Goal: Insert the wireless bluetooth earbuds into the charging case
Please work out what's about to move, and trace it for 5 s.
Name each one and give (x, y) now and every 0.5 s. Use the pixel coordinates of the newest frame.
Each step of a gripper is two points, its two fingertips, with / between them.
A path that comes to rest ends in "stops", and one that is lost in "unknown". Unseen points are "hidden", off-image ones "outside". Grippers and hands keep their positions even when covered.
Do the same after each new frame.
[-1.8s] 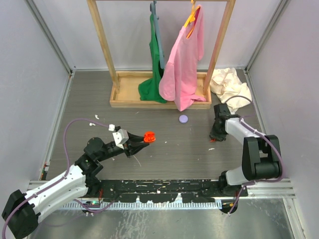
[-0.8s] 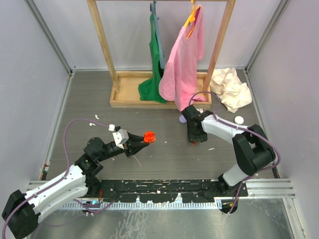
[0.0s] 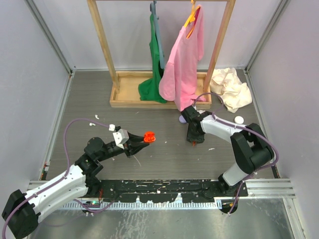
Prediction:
orange earbud: (194, 143) (193, 143) (192, 143) hidden hidden (154, 126) (149, 129) hidden hidden hidden hidden
robot's right gripper: (192, 142)/(197, 143) (191, 142)/(195, 142) (190, 142)/(194, 142) (177, 132)/(181, 132) (167, 124)/(170, 123) (152, 127)/(155, 126) (145, 131)/(148, 129) (143, 133)/(146, 131) (143, 135)/(146, 133) (142, 137)/(147, 133) (142, 138)/(150, 131)

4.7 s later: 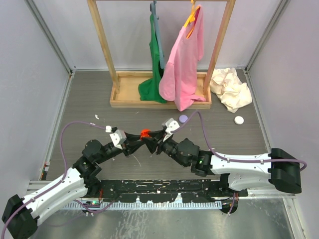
orange charging case: (146, 134) (147, 137) (148, 138) (148, 138) (148, 138) (148, 139) (154, 129) (162, 125) (167, 121) stops
robot's left gripper: (144, 137)/(145, 140) (145, 138)/(146, 141) (146, 140)/(148, 144) (146, 140)/(148, 144) (146, 139)/(148, 143) (146, 139)/(148, 142) (151, 131)/(153, 133) (163, 124)/(165, 124) (165, 122)/(168, 121) (160, 121)/(169, 118) (137, 128)/(151, 124)
robot's right gripper: (142, 138)/(148, 133) (145, 132)/(154, 123) (145, 140)/(152, 128) (145, 147)/(148, 135) (146, 144)/(149, 133) (148, 142)/(153, 130) (165, 135)/(177, 125) (184, 131)/(201, 126) (187, 129)/(204, 127) (188, 129)/(205, 127) (192, 125)/(210, 126)

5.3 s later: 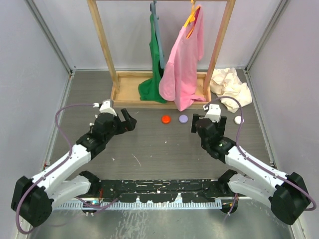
white charging case: (239, 120) hidden hidden (239, 120) (238, 120) (237, 120) (234, 120) hidden hidden (181, 129) (173, 132)
robot's left gripper: (120, 124)/(135, 120) (112, 131)/(128, 128) (110, 131)/(127, 129) (111, 130)/(128, 129) (111, 130)/(128, 129) (112, 130)/(129, 129) (112, 130)/(129, 129) (114, 132)/(131, 131) (120, 132)/(137, 133) (132, 127)/(147, 129) (141, 127)/(155, 129)
robot's right gripper: (198, 123)/(217, 124) (219, 118)/(236, 124) (226, 116)/(242, 124) (233, 111)/(247, 119) (230, 114)/(242, 120) (230, 118)/(241, 123) (230, 120)/(239, 123) (216, 121)/(226, 123) (199, 124)/(209, 124) (182, 132)/(190, 128) (169, 137)/(176, 130)

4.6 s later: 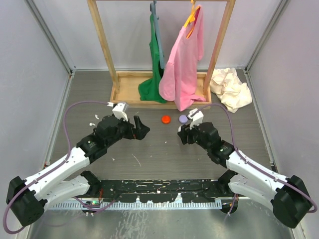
white charging case: (181, 129) (170, 133) (164, 138) (163, 137) (162, 137) stops
robot's left gripper: (134, 126)/(149, 128) (143, 129)/(157, 131) (152, 133)/(163, 134) (158, 135)/(165, 136) (160, 135)/(162, 136) (156, 133)/(158, 135) (156, 135)/(157, 138) (157, 136)/(158, 139) stops
robot's right gripper: (179, 133)/(187, 129) (166, 138)/(173, 131) (160, 142)/(167, 134) (159, 141)/(165, 133) (156, 144)/(164, 133) (158, 143)/(166, 129) (159, 147)/(161, 132) (156, 145)/(156, 135) stops

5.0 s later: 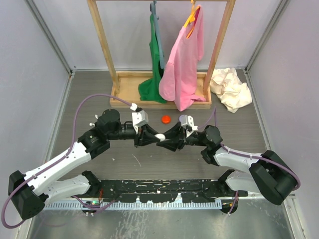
robot's left gripper: (159, 136)/(160, 139) (160, 135)/(161, 140) (157, 131)/(159, 142) (156, 129)/(160, 138) (154, 128)/(159, 137) (151, 123)/(158, 132) (143, 119)/(155, 129) (120, 119)/(138, 121) (96, 126)/(113, 119) (86, 131)/(99, 119) (85, 130)/(95, 119)

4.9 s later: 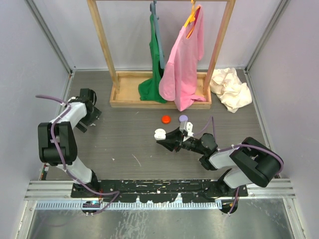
robot's left gripper: (85, 131)/(95, 119) (88, 129)/(94, 120) (89, 127)/(93, 121) (90, 125)/(92, 122) (91, 127)/(93, 125) (104, 134)/(106, 132) (117, 130)/(119, 129) (132, 126)/(134, 126) (143, 125)/(145, 124) (153, 123)/(156, 123) (157, 124)/(160, 124)

